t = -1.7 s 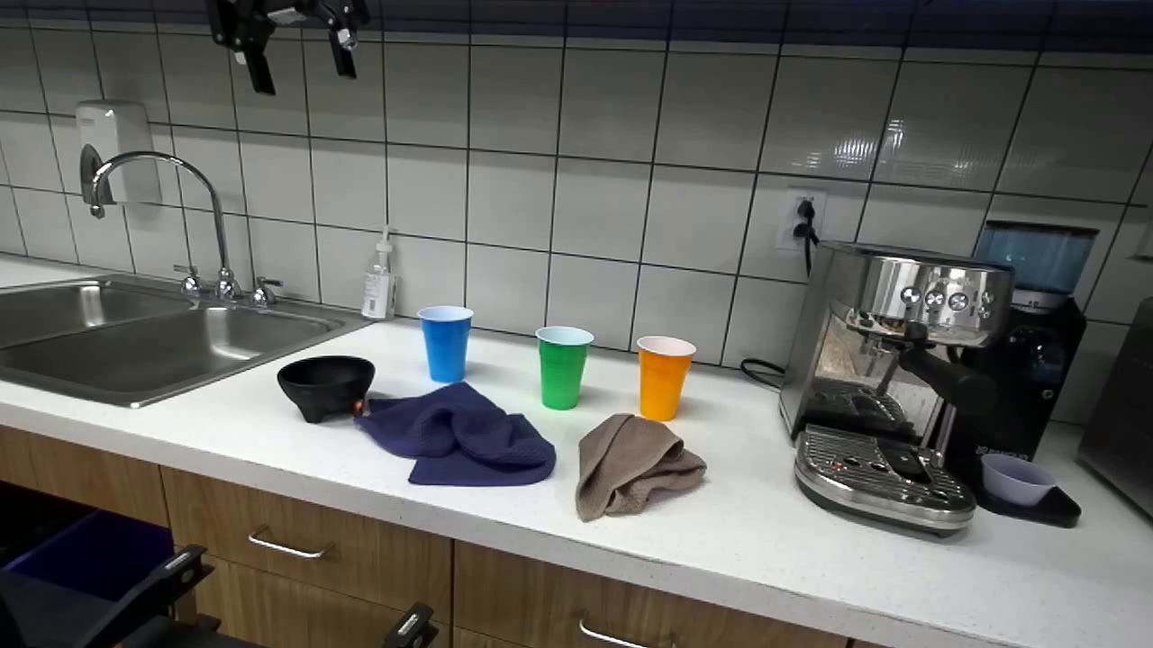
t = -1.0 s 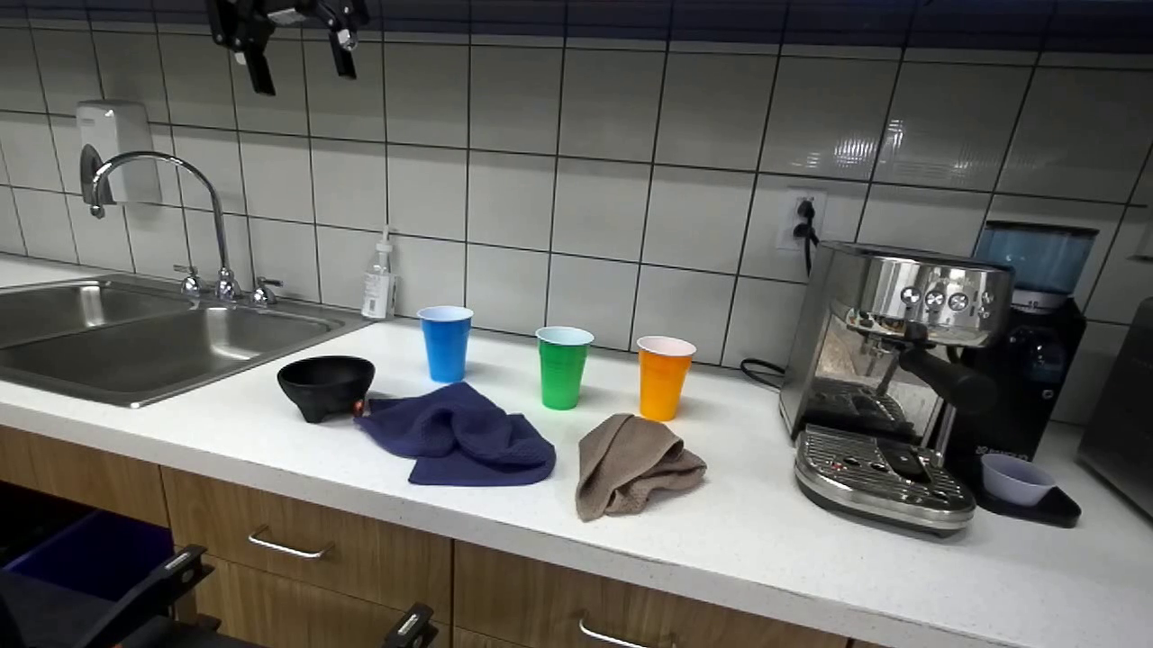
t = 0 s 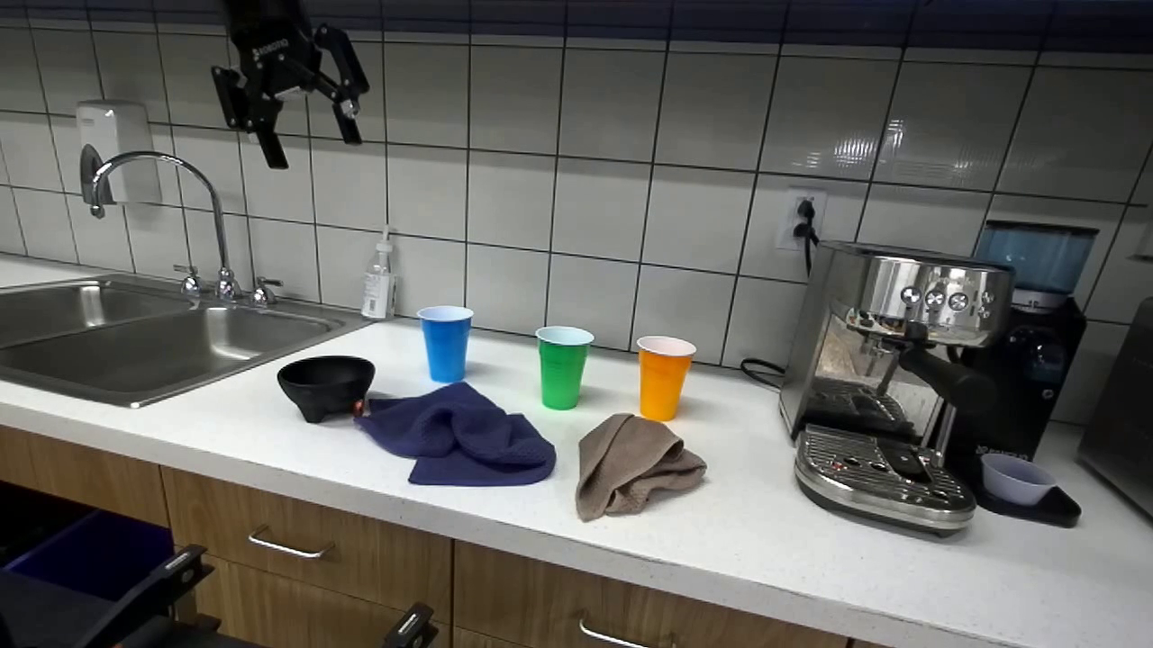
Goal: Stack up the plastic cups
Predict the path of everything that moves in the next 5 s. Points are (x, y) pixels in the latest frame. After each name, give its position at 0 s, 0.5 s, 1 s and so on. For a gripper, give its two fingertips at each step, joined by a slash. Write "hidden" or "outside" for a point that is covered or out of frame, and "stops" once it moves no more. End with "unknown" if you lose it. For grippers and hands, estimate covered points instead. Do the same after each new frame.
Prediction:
gripper: (354, 144)/(283, 166) (367, 194)/(302, 213) (395, 232)/(334, 248) (411, 255)/(353, 269) (421, 269)/(367, 280) (429, 284)/(378, 293) (431, 299)/(385, 304) (437, 309)/(393, 313) (435, 314)/(393, 315) (429, 321)/(401, 321) (416, 322)/(412, 322)

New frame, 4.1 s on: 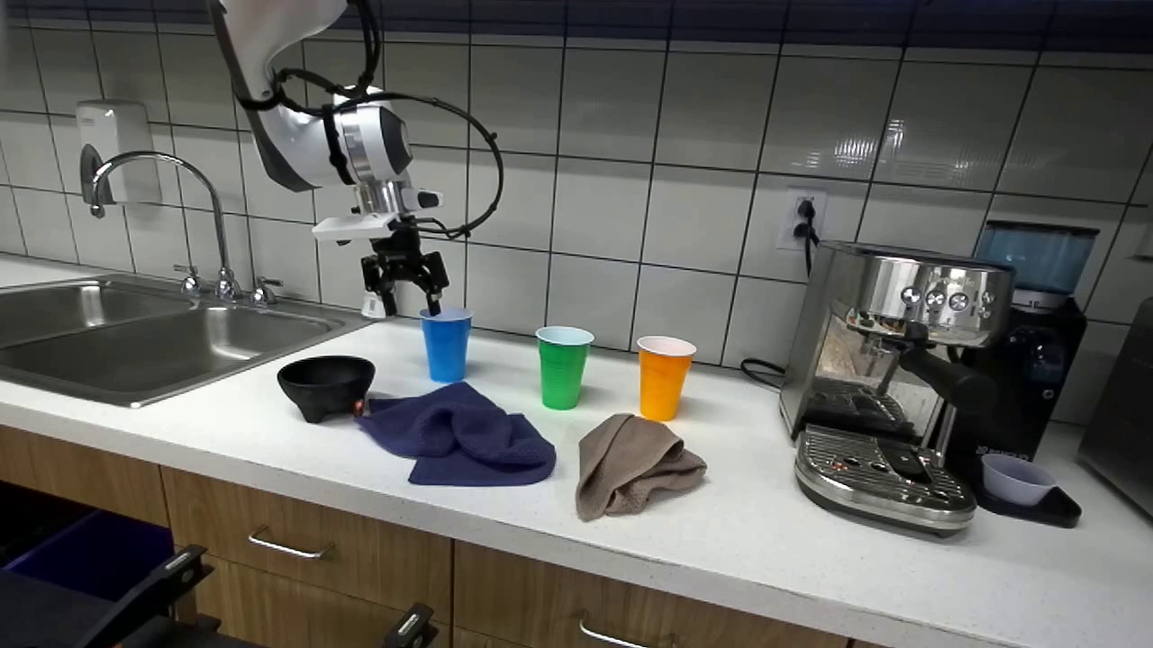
blue plastic cup: (445, 342) (441, 342) (437, 342) (434, 330) (432, 317) (431, 304) (433, 297) (439, 292) (437, 284) (424, 278) (452, 288)
gripper: (435, 315)/(393, 316) (427, 322)/(403, 322) (416, 321)/(414, 321) (417, 318)/(415, 318) (419, 296)/(417, 296) (414, 280)/(411, 280) (413, 273)/(411, 273) (420, 268)/(417, 268) (424, 261)/(421, 262) (408, 252)/(406, 252) (433, 262)/(431, 262)

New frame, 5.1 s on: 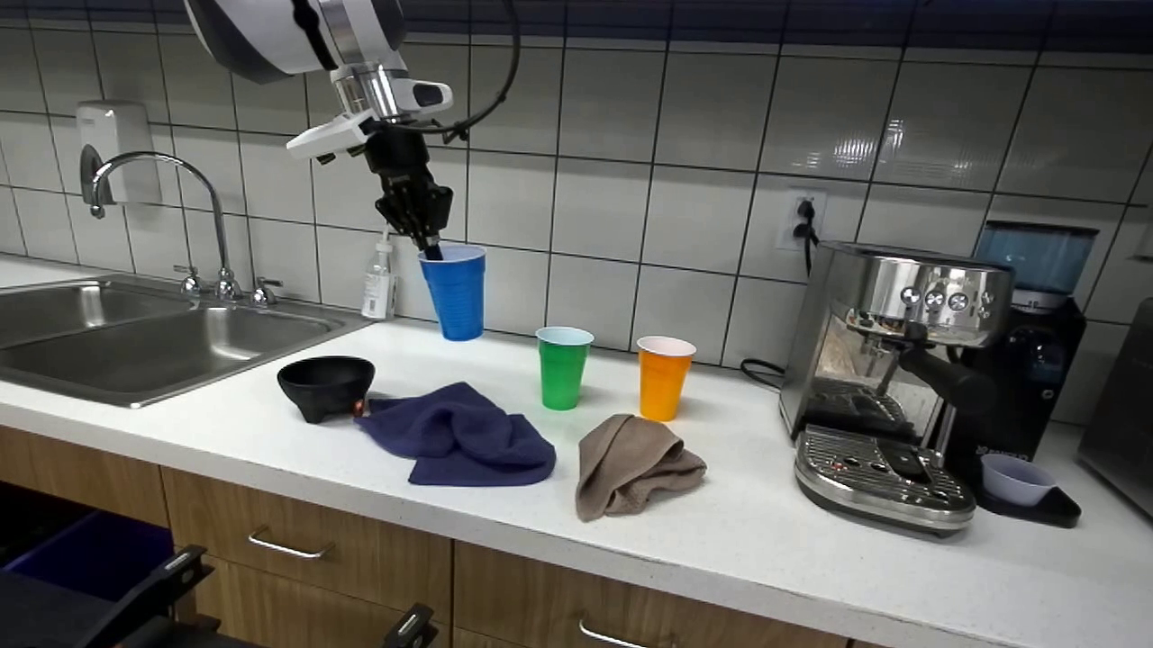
blue plastic cup: (456, 290) (477, 289) (498, 288) (515, 288) (527, 290) (538, 292) (548, 292) (555, 290) (557, 294) (557, 315) (557, 337)
gripper: (436, 262)/(433, 262) (453, 259)/(451, 259) (477, 260)/(475, 260) (497, 262)/(495, 262) (512, 267)/(511, 267) (520, 265)/(518, 265) (530, 267)/(528, 267) (537, 266)/(535, 266) stops

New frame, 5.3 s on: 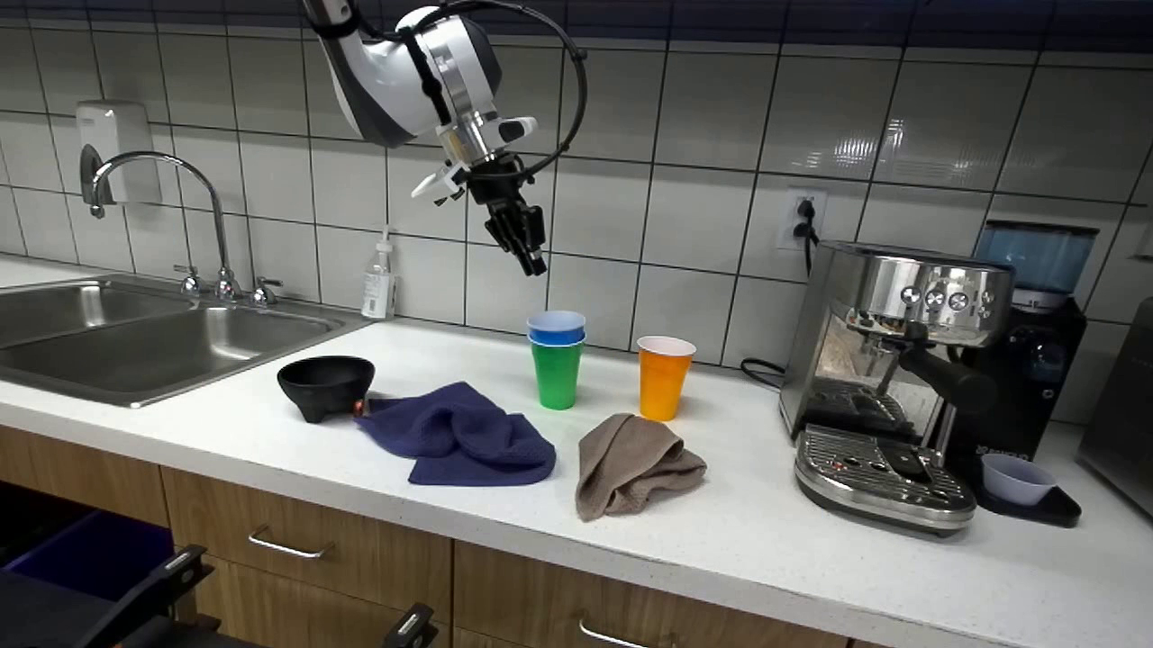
gripper: (541, 273)/(533, 274) (550, 266)/(523, 269) (543, 262)/(511, 265) (531, 262)/(499, 266) (516, 258)/(482, 266) (514, 258)/(480, 265) (526, 265)/(491, 270) (564, 281)/(524, 281) (606, 295)/(563, 294) (628, 313)/(585, 310) (650, 327)/(610, 323)

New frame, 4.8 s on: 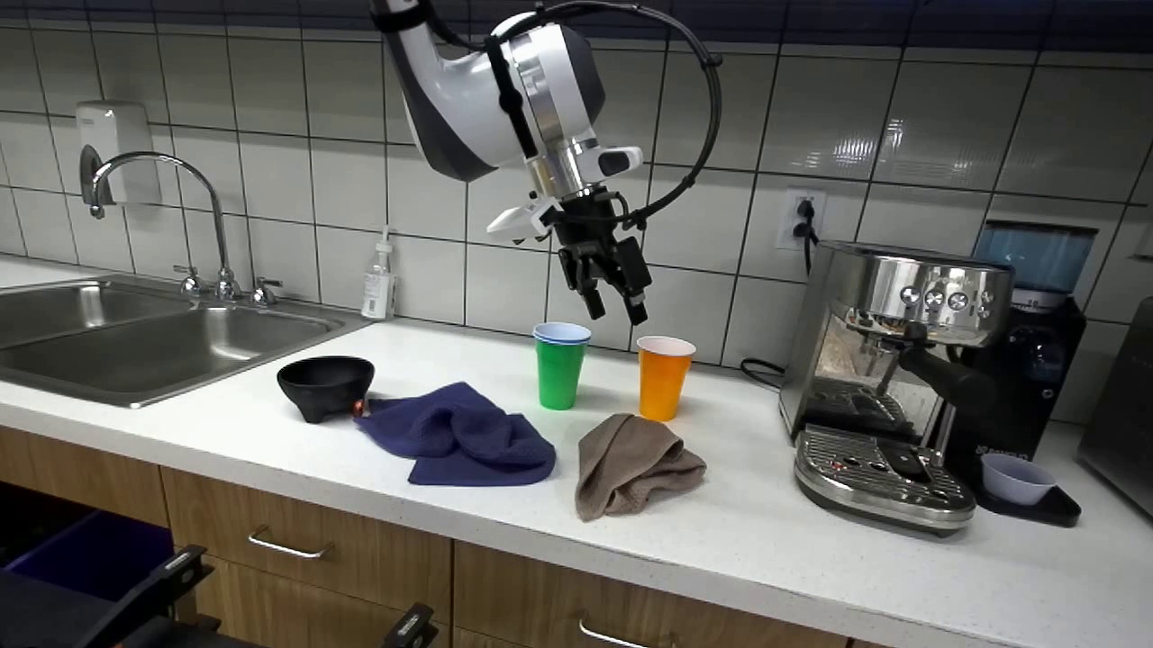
gripper: (640, 322)/(599, 319) (665, 337)/(627, 332) (683, 352)/(649, 347) (691, 356)/(661, 349) (695, 353)/(666, 347) (690, 347)/(663, 340) (699, 345)/(671, 338) (704, 346)/(677, 339) (701, 356)/(676, 348) (699, 366)/(683, 361) (694, 364)/(691, 363)

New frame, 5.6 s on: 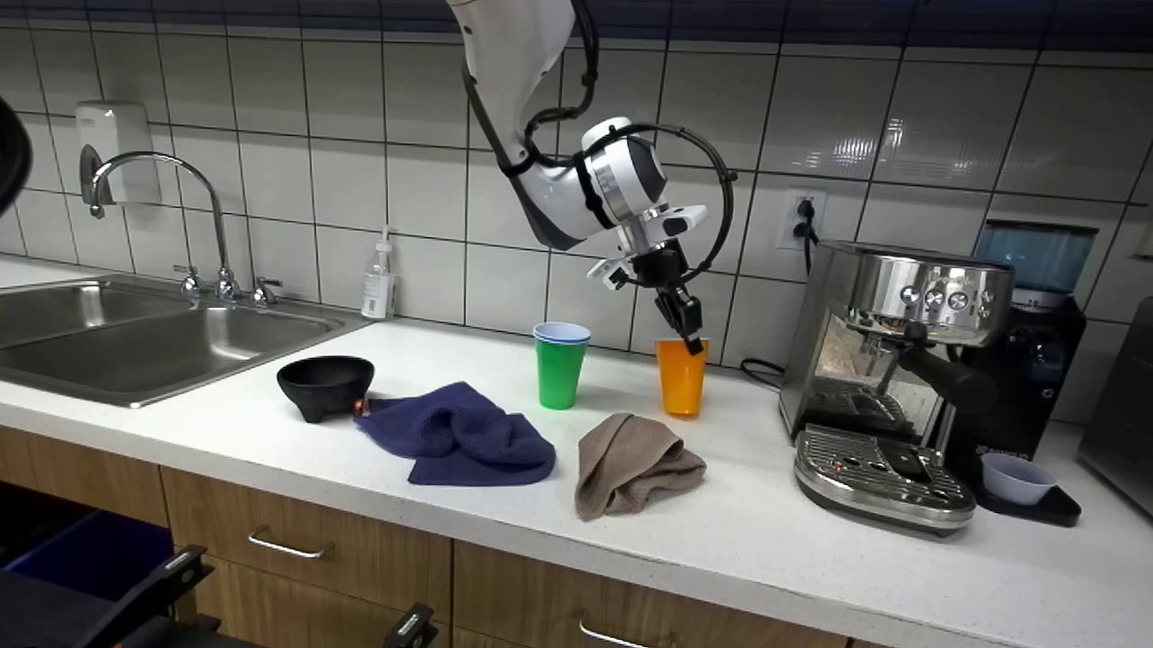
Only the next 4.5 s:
orange plastic cup: (681, 374) (686, 364) (689, 352) (691, 339) (682, 327) (669, 313) (654, 297) (640, 285) (621, 275) (600, 268)
gripper: (698, 354)/(697, 354) (703, 345)/(701, 345) (707, 334)/(705, 334) (711, 320)/(709, 320) (701, 306)/(699, 305) (686, 293)/(684, 292) (671, 280)/(669, 279) (659, 268)/(657, 267) (639, 259)/(638, 258) (619, 253)/(617, 252)

